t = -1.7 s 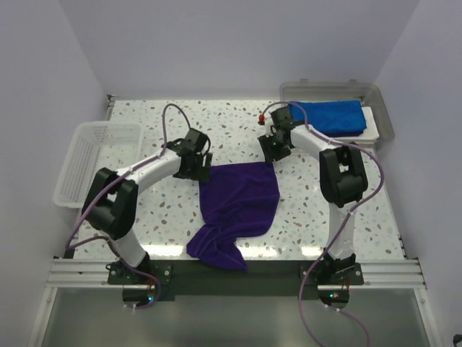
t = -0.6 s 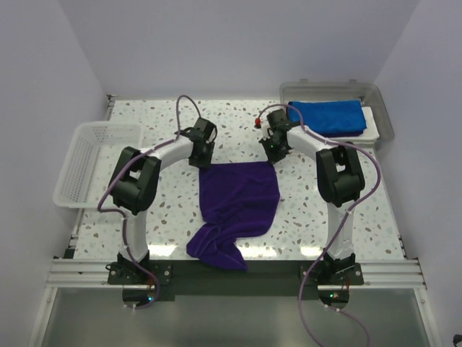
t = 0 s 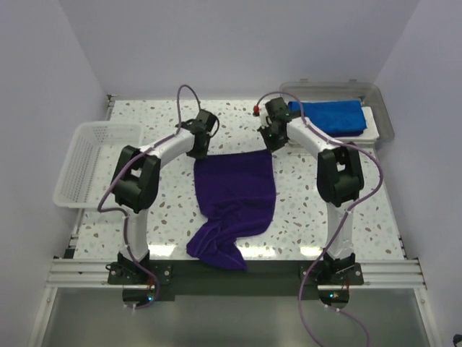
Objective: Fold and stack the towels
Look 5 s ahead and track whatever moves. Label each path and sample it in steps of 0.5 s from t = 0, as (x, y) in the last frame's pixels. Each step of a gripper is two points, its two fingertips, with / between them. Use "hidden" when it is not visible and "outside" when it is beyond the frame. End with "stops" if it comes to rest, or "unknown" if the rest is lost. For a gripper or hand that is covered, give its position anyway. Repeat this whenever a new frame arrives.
purple towel: (232, 203) (230, 130) (234, 120) (235, 127) (232, 136) (229, 144) (225, 153) (224, 163) (224, 172) (224, 175) (224, 176)
robot's left gripper: (197, 157)/(197, 157) (173, 66)/(173, 66) (154, 76)/(154, 76) (149, 31)/(149, 31) (175, 60)/(175, 60) (178, 68)/(178, 68) (178, 94)/(178, 94) (177, 129)/(177, 129) (178, 154)/(178, 154) (176, 169)/(176, 169) (178, 195)/(178, 195)
robot's right gripper: (270, 152)/(270, 152) (293, 73)/(293, 73) (324, 83)/(324, 83) (327, 38)/(327, 38) (271, 63)/(271, 63) (269, 67)/(269, 67) (269, 98)/(269, 98) (272, 130)/(272, 130) (271, 154)/(271, 154) (271, 177)/(271, 177) (267, 201)/(267, 201)

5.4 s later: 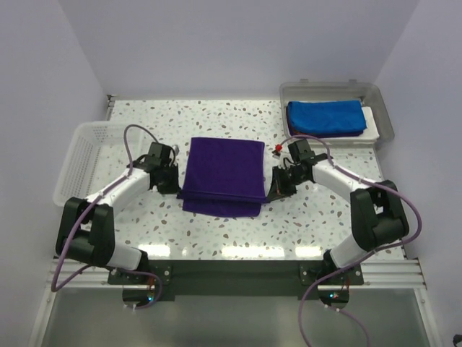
robot's left gripper: (179, 192)/(179, 192) (170, 199)/(179, 198) (181, 188)/(195, 187) (182, 185)/(196, 184) (172, 200)/(185, 197) (183, 197)/(195, 195) (210, 196)/(219, 195) (199, 207)/(208, 205) (191, 203)/(200, 200) (187, 211)/(193, 209) (189, 209)/(189, 209)
robot's right gripper: (268, 200)/(268, 200) (266, 218)/(273, 218) (256, 196)/(263, 194) (232, 206)/(237, 204) (225, 229)/(230, 223) (244, 203)/(250, 199) (257, 210)/(262, 209) (263, 195)/(268, 194) (266, 200)/(277, 200) (263, 205)/(273, 206) (262, 206)/(271, 208)

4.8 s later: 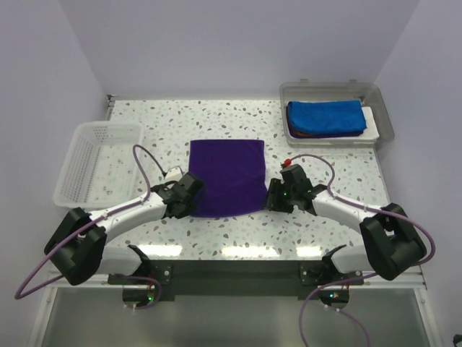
purple towel: (227, 178) (227, 178) (228, 178) (228, 178) (227, 155) (227, 136) (227, 141) (227, 162) (228, 174) (230, 182) (231, 182)
robot's left gripper: (189, 210)/(189, 210) (189, 208)/(189, 208) (188, 206)/(188, 206) (186, 182)/(186, 182) (183, 89)/(183, 89) (182, 55)/(182, 55) (185, 80)/(185, 80) (180, 123)/(180, 123) (184, 191)/(184, 191) (188, 213)/(189, 213) (178, 214)/(192, 209)
robot's right gripper: (262, 206)/(272, 208) (261, 203)/(267, 205) (269, 205)/(269, 205) (268, 180)/(268, 180) (271, 96)/(271, 96) (271, 52)/(271, 52) (269, 82)/(269, 82) (270, 126)/(270, 126) (270, 192)/(270, 192) (273, 215)/(273, 215) (270, 198)/(281, 199)

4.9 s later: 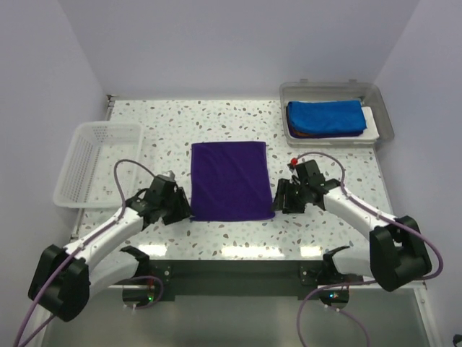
purple towel: (231, 182) (231, 182) (231, 182) (232, 190) (231, 196) (230, 202) (230, 204) (230, 204) (230, 204) (230, 204) (233, 194)
robot's left gripper: (182, 218)/(193, 214) (194, 171)/(198, 170) (196, 177)/(198, 177) (194, 188)/(198, 187) (184, 169)/(201, 170) (192, 154)/(205, 162) (199, 153)/(209, 163) (201, 156)/(210, 165) (200, 160)/(206, 167) (197, 160)/(202, 166) (200, 161)/(200, 161)
robot's right gripper: (271, 209)/(282, 211) (257, 152)/(262, 152) (255, 145)/(260, 145) (262, 153)/(267, 154) (266, 156)/(277, 152) (268, 162)/(276, 156) (266, 167)/(272, 161) (266, 170)/(268, 167) stops

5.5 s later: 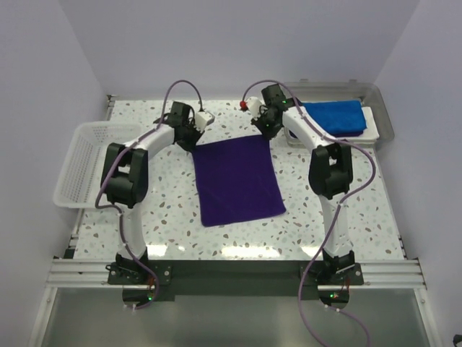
purple towel: (238, 181) (232, 164) (228, 153) (227, 150) (233, 179) (232, 174) (233, 179) (233, 184) (234, 187) stops
robot's left gripper: (194, 148)/(194, 148) (191, 128)/(191, 128) (185, 112)/(185, 112) (167, 131)/(167, 131) (189, 133)/(189, 133) (191, 136)/(191, 136) (190, 151)/(190, 151) (189, 167)/(189, 167) (188, 175)/(188, 175) (189, 193)/(189, 193) (190, 199)/(196, 201)
robot's right gripper: (266, 138)/(266, 138) (268, 124)/(268, 124) (274, 115)/(274, 115) (289, 138)/(289, 138) (275, 135)/(275, 135) (267, 138)/(267, 138) (274, 149)/(274, 149) (276, 167)/(276, 167) (279, 174)/(279, 174) (277, 193)/(277, 193) (272, 203)/(279, 201)

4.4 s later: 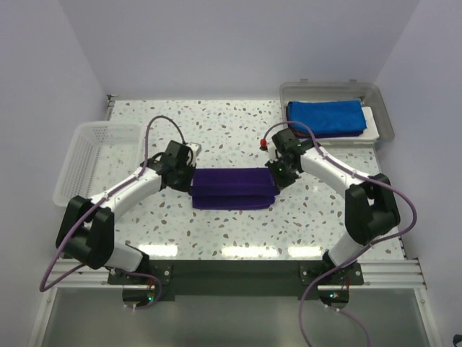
purple towel: (234, 189) (234, 189) (234, 190) (233, 190) (232, 191) (232, 192) (234, 191) (251, 192) (251, 193) (248, 192) (233, 191)
robot's left gripper: (189, 188)/(189, 188) (191, 199)/(194, 200) (190, 194)/(203, 196) (198, 202)/(200, 202) (191, 204)/(196, 203) (190, 202)/(193, 201) (190, 186)/(207, 188) (247, 190)/(263, 198) (224, 192)/(240, 199) (225, 171)/(231, 172) (202, 175)/(208, 175)
robot's right gripper: (278, 190)/(278, 190) (275, 201)/(277, 200) (264, 197)/(273, 194) (261, 207)/(269, 206) (263, 192)/(272, 191) (265, 178)/(269, 178) (274, 172)/(293, 172) (293, 186)/(316, 191) (294, 192)/(317, 197) (279, 192)/(288, 193) (258, 217)/(264, 216)

